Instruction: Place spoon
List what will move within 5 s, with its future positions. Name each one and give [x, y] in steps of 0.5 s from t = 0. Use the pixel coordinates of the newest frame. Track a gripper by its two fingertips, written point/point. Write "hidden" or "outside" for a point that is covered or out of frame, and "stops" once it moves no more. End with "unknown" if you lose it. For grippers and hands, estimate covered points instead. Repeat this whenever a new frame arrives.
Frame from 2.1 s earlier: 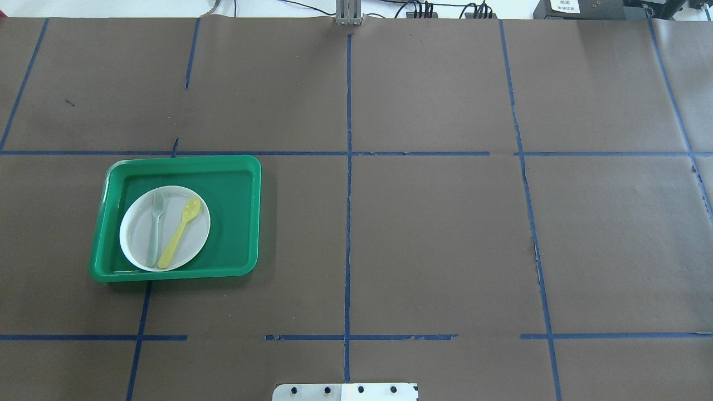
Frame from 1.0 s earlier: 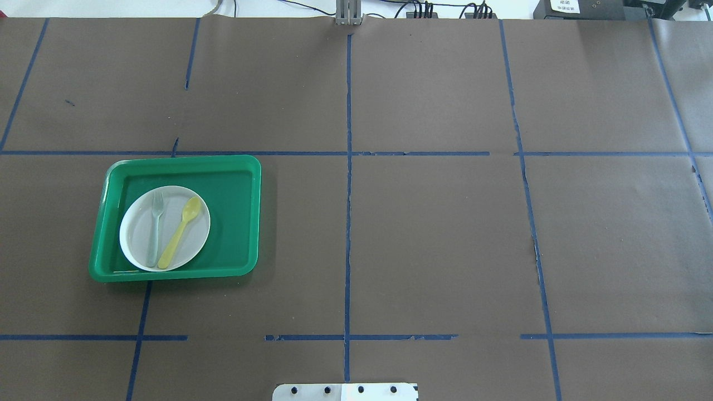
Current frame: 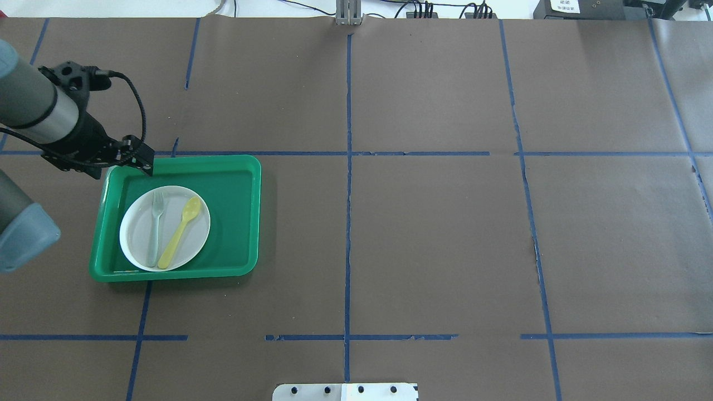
yellow plastic spoon: [180, 232] [180, 232] [180, 232] [180, 232] [180, 232] [180, 232] [181, 231] [181, 231] [181, 230] [178, 223] [164, 207]
robot's left gripper: [100, 174]/[148, 172] [146, 199]/[183, 196] [161, 216]/[192, 215] [166, 224]/[195, 224] [166, 228]/[195, 228] [167, 229]/[194, 228] [174, 229]/[188, 229] [177, 229]/[185, 229] [178, 228]/[184, 228] [175, 222]/[182, 222] [156, 204]/[163, 204]

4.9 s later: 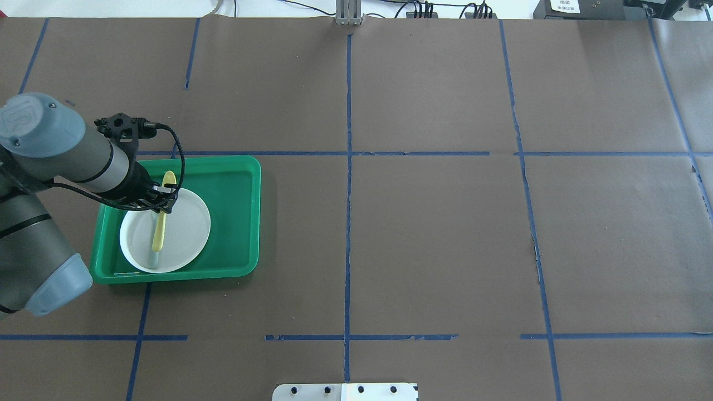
yellow plastic spoon: [164, 209] [166, 195] [202, 195] [220, 206] [226, 219] [229, 223] stops
robot's left gripper: [161, 208]/[168, 209] [159, 195]/[166, 195] [198, 194]/[206, 194] [218, 206]/[225, 205] [222, 222]/[229, 221] [224, 225]/[231, 224] [215, 222]/[239, 221] [201, 196]/[233, 193] [142, 130]/[189, 129] [43, 79]/[92, 93] outside

